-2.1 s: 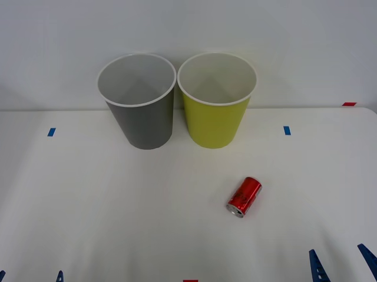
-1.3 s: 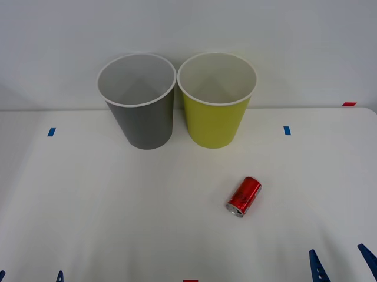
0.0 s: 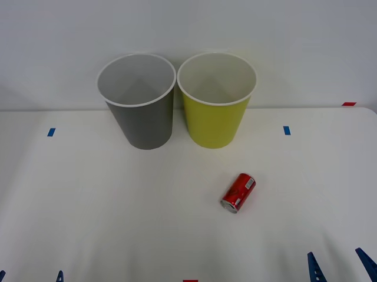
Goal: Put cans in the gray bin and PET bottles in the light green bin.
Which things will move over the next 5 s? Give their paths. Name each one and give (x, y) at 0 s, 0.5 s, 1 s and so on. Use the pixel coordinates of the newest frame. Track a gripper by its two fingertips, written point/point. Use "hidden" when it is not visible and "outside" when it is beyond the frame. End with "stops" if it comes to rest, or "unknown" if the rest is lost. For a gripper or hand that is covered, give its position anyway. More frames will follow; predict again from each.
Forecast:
robot's right gripper: (313, 255)/(357, 250) (308, 235)/(353, 231) (304, 208)/(348, 211) (302, 186)/(343, 197) (292, 190)/(332, 212) (276, 170)/(313, 196) (264, 166)/(301, 191) (253, 176)/(290, 199) (242, 178)/(278, 199) (235, 179)/(269, 198) (232, 178)/(264, 197)

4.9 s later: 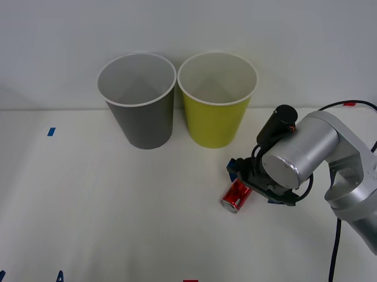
red soda can: (238, 193) (238, 193) (238, 193) (238, 193) (241, 195) (243, 194) (243, 189) (248, 171) (254, 154) (256, 132) (243, 102)
robot's right gripper: (233, 179)/(267, 198) (231, 177)/(262, 197) (227, 183)/(259, 201) (226, 182)/(258, 201) (235, 187)/(249, 194) (242, 190)/(243, 190) (241, 184)/(241, 184) (244, 172)/(244, 172) (251, 149)/(252, 150) (250, 121)/(251, 121) (234, 89)/(235, 89)

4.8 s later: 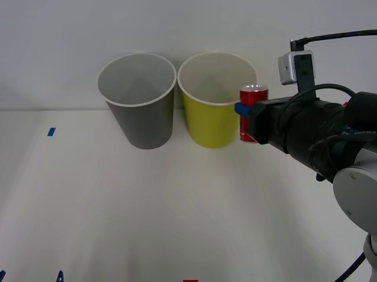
red soda can: (254, 114) (226, 84) (185, 53) (142, 31) (121, 18) (118, 11) (120, 13) (120, 16) (142, 95) (147, 109) (147, 109)
robot's right gripper: (244, 101)/(245, 100) (219, 68)/(219, 68) (168, 38)/(169, 38) (119, 18)/(120, 18) (107, 2)/(108, 2) (104, 0)/(105, 0) (107, 1)/(107, 0) (103, 3)/outside (77, 12)/outside (72, 10)/outside (80, 7)/outside

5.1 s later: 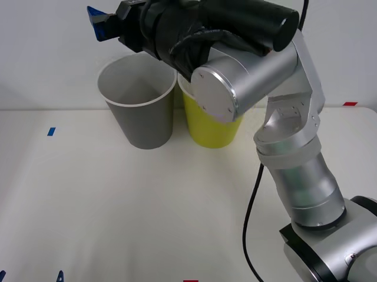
robot's right gripper: (84, 6)/outside (145, 13)/(201, 6) (242, 32)/(299, 30) (306, 47)/(363, 52) (334, 76)/outside (333, 93)/outside (322, 117)/(375, 112) (329, 172)/outside (325, 198)/(374, 197) (322, 230)/(374, 227) (314, 255)/(364, 253)

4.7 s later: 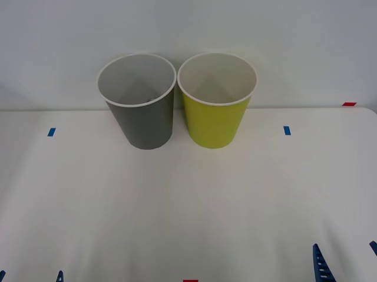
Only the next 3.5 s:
robot's right gripper: (319, 246)/(371, 243) (311, 258)/(361, 256) (309, 260)/(358, 258) stops

